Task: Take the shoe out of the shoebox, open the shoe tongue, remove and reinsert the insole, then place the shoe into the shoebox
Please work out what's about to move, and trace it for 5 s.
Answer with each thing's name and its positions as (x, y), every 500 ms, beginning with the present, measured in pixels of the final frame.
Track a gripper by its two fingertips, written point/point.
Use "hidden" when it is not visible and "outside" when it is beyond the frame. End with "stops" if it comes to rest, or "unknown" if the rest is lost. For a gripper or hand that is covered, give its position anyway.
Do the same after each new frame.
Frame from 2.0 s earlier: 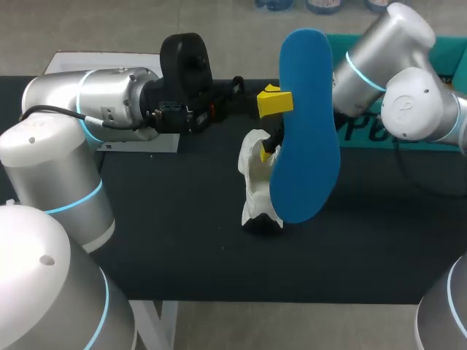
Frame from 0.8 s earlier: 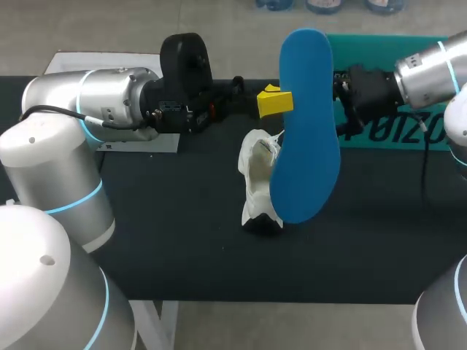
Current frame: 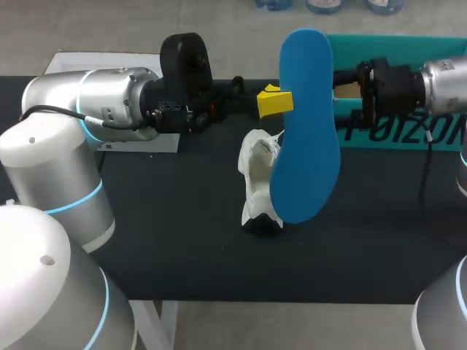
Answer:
blue and black insole: (306, 130) (306, 130) (306, 130) (306, 130) (302, 128) (282, 109) (273, 100) (268, 83) (267, 78) (269, 72) (286, 75)
left gripper: (293, 101)/(291, 96) (293, 101)/(291, 96) (293, 101)/(291, 96) (293, 101)/(291, 96) (290, 101)/(289, 95) (274, 96)/(274, 89) (266, 92)/(268, 87) (255, 83)/(258, 78) (254, 83)/(258, 78) (258, 89)/(262, 85) (276, 96)/(279, 91)
right gripper: (305, 85)/(309, 127) (308, 73)/(309, 118) (313, 61)/(314, 101) (323, 40)/(320, 92) (325, 36)/(322, 87) (325, 36)/(322, 86) (325, 36)/(322, 85) (325, 36)/(322, 85) (325, 36)/(322, 85) (323, 33)/(320, 82) (315, 26)/(313, 68)

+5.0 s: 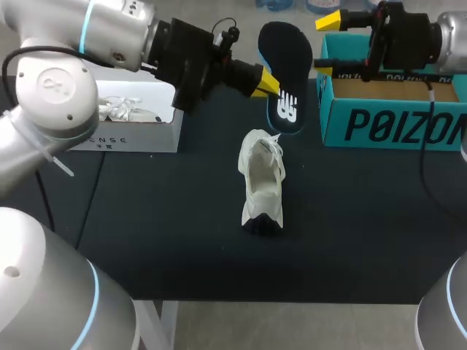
blue and black insole: (286, 75) (295, 77) (297, 72) (297, 79) (293, 87) (288, 91) (288, 91) (289, 91) stops
left gripper: (276, 96)/(279, 91) (285, 93)/(288, 89) (288, 93)/(291, 88) (260, 91)/(284, 74) (238, 81)/(282, 55) (240, 63)/(294, 44) (246, 55)/(305, 45) (249, 54)/(308, 47) (252, 54)/(310, 49) stops
right gripper: (315, 26)/(313, 68) (306, 39)/(304, 69) (302, 52)/(302, 62) (301, 61)/(301, 66) (297, 68)/(298, 74) (292, 72)/(294, 78) (291, 73)/(293, 79) (292, 72)/(294, 78) stops

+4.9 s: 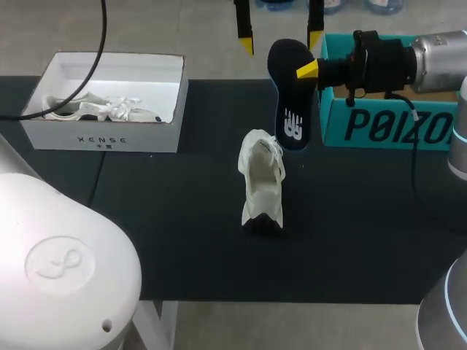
blue and black insole: (293, 92) (291, 88) (294, 85) (293, 83) (298, 74) (300, 69) (298, 66) (295, 65) (293, 66) stops
left gripper: (252, 55)/(311, 50) (259, 51)/(317, 42) (247, 45)/(301, 20) (241, 55)/(285, 21) (250, 64)/(287, 26) (266, 66)/(289, 20) (283, 54)/(289, 33) (286, 53)/(290, 45) (285, 54)/(288, 48) (283, 55)/(286, 48) (282, 57)/(285, 49)
right gripper: (296, 74)/(298, 79) (294, 70)/(296, 76) (297, 67)/(298, 73) (296, 65)/(297, 71) (300, 53)/(301, 59) (302, 48)/(304, 54) (299, 47)/(301, 52) (297, 45)/(299, 51) (313, 40)/(315, 65) (332, 37)/(336, 80) (352, 46)/(361, 82)

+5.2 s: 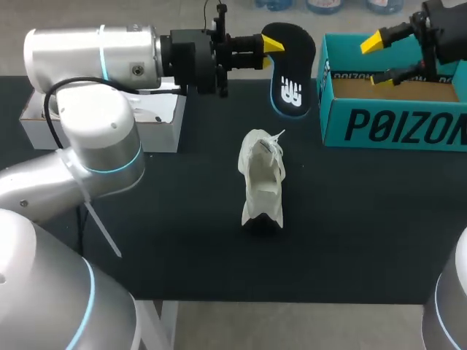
blue and black insole: (290, 69) (289, 70) (292, 74) (293, 100) (286, 134) (273, 152) (275, 180) (270, 191) (264, 190) (263, 182) (263, 184)
left gripper: (282, 58)/(285, 50) (280, 59)/(283, 51) (283, 64)/(286, 55) (282, 91)/(286, 82) (272, 126)/(278, 118) (261, 142)/(266, 135) (264, 173)/(270, 166) (262, 185)/(267, 180) (257, 186)/(262, 181) (255, 182)/(260, 177) (254, 187)/(263, 173)
right gripper: (360, 49)/(371, 82) (412, 38)/(428, 70) (425, 39)/(441, 71) stops

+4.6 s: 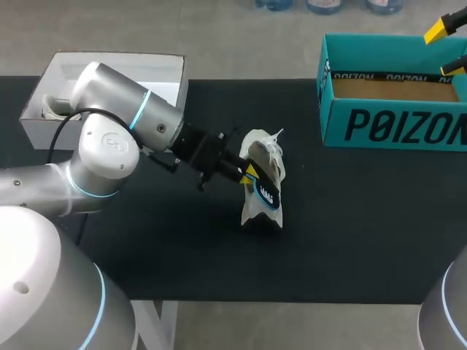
left gripper: (255, 183)/(259, 178) (254, 188)/(265, 172) (255, 188)/(265, 172) (255, 184)/(261, 178) (257, 177)/(261, 173) (257, 180)/(263, 166) (257, 182)/(264, 168) (255, 181)/(262, 169) (250, 184)/(263, 161) (257, 177)/(263, 167) (256, 180)/(259, 175)

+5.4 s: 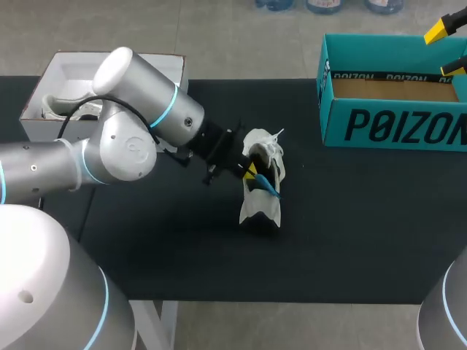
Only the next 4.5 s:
left gripper: (255, 179)/(258, 174) (254, 184)/(268, 160) (257, 185)/(265, 174) (259, 177)/(264, 172) (261, 180)/(272, 166) (261, 183)/(268, 174) (263, 183)/(269, 176) (260, 184)/(266, 179) (258, 191)/(264, 187) (258, 189)/(268, 178)

